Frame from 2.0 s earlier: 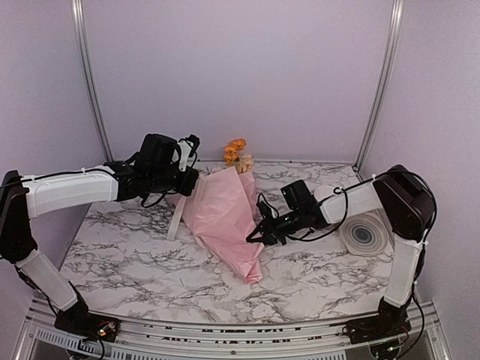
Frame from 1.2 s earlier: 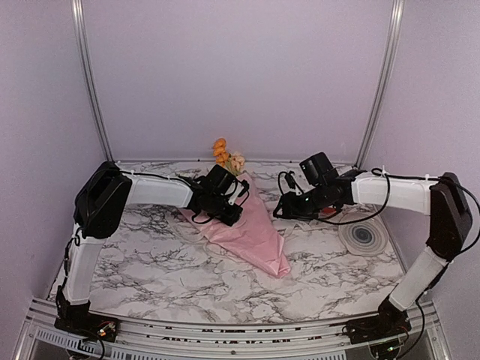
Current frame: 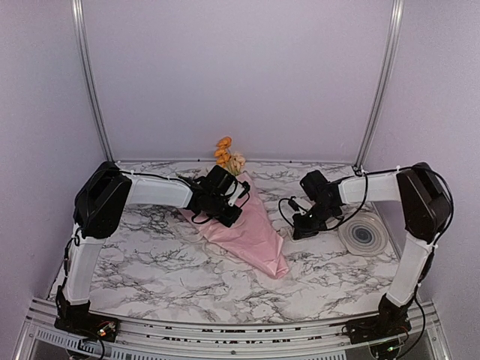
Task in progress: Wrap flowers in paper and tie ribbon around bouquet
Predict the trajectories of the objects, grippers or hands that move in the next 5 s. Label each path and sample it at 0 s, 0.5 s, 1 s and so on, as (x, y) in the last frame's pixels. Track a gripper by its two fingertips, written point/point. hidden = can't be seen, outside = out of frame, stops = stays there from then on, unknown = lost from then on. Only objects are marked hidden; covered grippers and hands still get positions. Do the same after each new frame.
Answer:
flower bouquet in pink paper: (236, 218) (235, 218) (235, 218) (234, 218) (234, 218) (233, 218) (228, 217) stops
cream printed ribbon: (306, 235) (307, 237) (307, 238) (300, 235) (282, 230) (264, 225) (242, 232) (238, 230) (236, 229) stops
robot's left gripper: (235, 218)/(235, 218) (233, 218)/(233, 218) (233, 218)/(233, 218) (233, 218)/(233, 218) (231, 218)/(231, 218) (231, 218)/(231, 218) (226, 218)/(226, 218) (221, 207)/(221, 207) (236, 191)/(236, 191) (238, 206)/(238, 206) (237, 206)/(237, 206)
robot's right gripper: (294, 237)/(296, 237) (307, 227)/(314, 226) (304, 229)/(318, 225) (307, 236)/(317, 233) (313, 216)/(313, 216) (276, 140)/(276, 140) (240, 210)/(240, 210) (230, 213)/(230, 213) (225, 224)/(229, 227) (240, 206)/(245, 210) (237, 205)/(243, 210)

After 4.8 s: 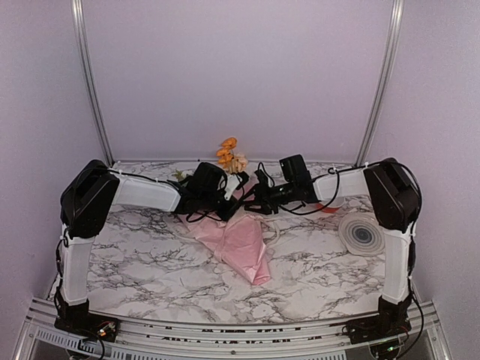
cream printed ribbon: (234, 229) (234, 229) (234, 229) (234, 229) (233, 232) (231, 232) (229, 232) (227, 233) (225, 235) (222, 237) (219, 235)
robot's left gripper: (239, 206)/(239, 206) (238, 207)/(238, 207) (226, 206)/(234, 212) (219, 225)/(224, 231) (216, 226)/(216, 226) (208, 213)/(208, 213) (180, 209)/(180, 209) (137, 220)/(149, 220) (231, 211)/(243, 227) (228, 232)/(234, 244) (225, 231)/(227, 235)
robot's right gripper: (239, 203)/(245, 208) (239, 209)/(242, 212) (240, 211)/(240, 211) (240, 211)/(240, 211) (240, 214)/(240, 214) (241, 219)/(241, 219) stops

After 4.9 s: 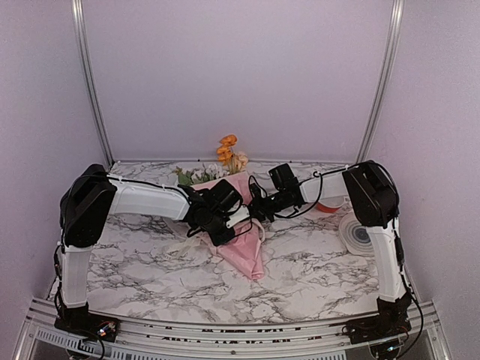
cream printed ribbon: (219, 235) (219, 234) (219, 234) (215, 233) (214, 233) (212, 233) (210, 234) (209, 234) (208, 233) stops
robot's left gripper: (225, 232)/(227, 235) (225, 224)/(230, 232) (232, 224)/(232, 225) (227, 215)/(227, 215) (228, 214)/(228, 214) (230, 213)/(230, 213) (232, 209)/(232, 209) (233, 211)/(233, 211) (238, 214)/(238, 214) (222, 207)/(222, 207) (226, 214)/(226, 214)
robot's right gripper: (240, 218)/(240, 218) (240, 218)/(240, 218) (240, 218)/(240, 218) (241, 225)/(243, 225) (253, 232)/(256, 233) (263, 208)/(265, 209) (240, 220)/(243, 222) (246, 217)/(250, 221) (249, 216)/(252, 220) (248, 221)/(252, 225) (240, 212)/(245, 216)

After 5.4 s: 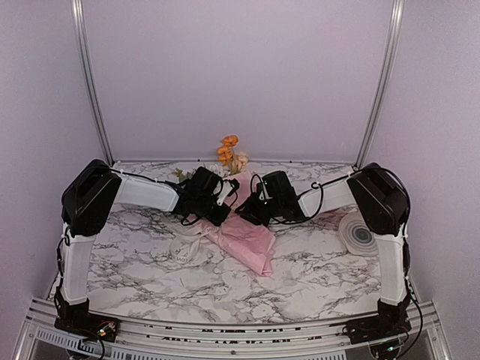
cream printed ribbon: (205, 233) (205, 233) (206, 233) (206, 233) (212, 233) (218, 232) stops
robot's right gripper: (236, 211)/(241, 215) (234, 212)/(240, 217) (236, 212)/(237, 214) (236, 214)/(236, 214) (243, 224)/(243, 224) (272, 228)/(273, 229) (260, 210)/(271, 212) (251, 221)/(266, 220) (265, 224)/(267, 224) (298, 220)/(303, 220) (246, 216)/(254, 209)

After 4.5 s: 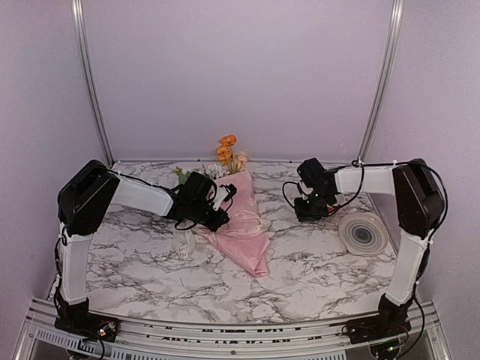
robot's left gripper: (227, 220)/(227, 220) (227, 221)/(227, 221) (226, 221)/(226, 221) (221, 213)/(230, 219) (190, 207)/(202, 213) (180, 250)/(191, 257) (168, 249)/(168, 249) (153, 238)/(153, 238) (107, 240)/(107, 240) (96, 249)/(96, 249) (90, 242)/(90, 242)
robot's right gripper: (298, 220)/(303, 220) (246, 216)/(254, 209) (252, 237)/(257, 231) (258, 235)/(258, 235) (258, 234)/(258, 234) (258, 234)/(258, 234) (259, 232)/(259, 232) (266, 217)/(266, 217) (346, 200)/(346, 200) (349, 207)/(349, 207) (336, 202)/(336, 202)

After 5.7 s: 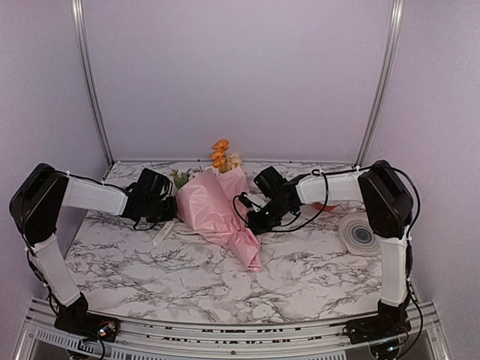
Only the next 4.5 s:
cream printed ribbon: (214, 235) (221, 228) (219, 216) (207, 205) (195, 202) (200, 213) (209, 247) (208, 249) stops
robot's left gripper: (175, 212)/(175, 212) (168, 202)/(168, 202) (169, 142)/(169, 142) (165, 142)/(165, 142) (140, 123)/(140, 123) (146, 185)/(146, 185) (163, 252)/(186, 267) (186, 226)/(212, 240) (207, 222)/(215, 226) (214, 223)/(214, 223)
robot's right gripper: (247, 234)/(247, 234) (252, 246)/(252, 246) (271, 207)/(293, 202) (184, 223)/(191, 208) (177, 221)/(182, 213) (191, 218)/(191, 218) (197, 216)/(197, 216) stops

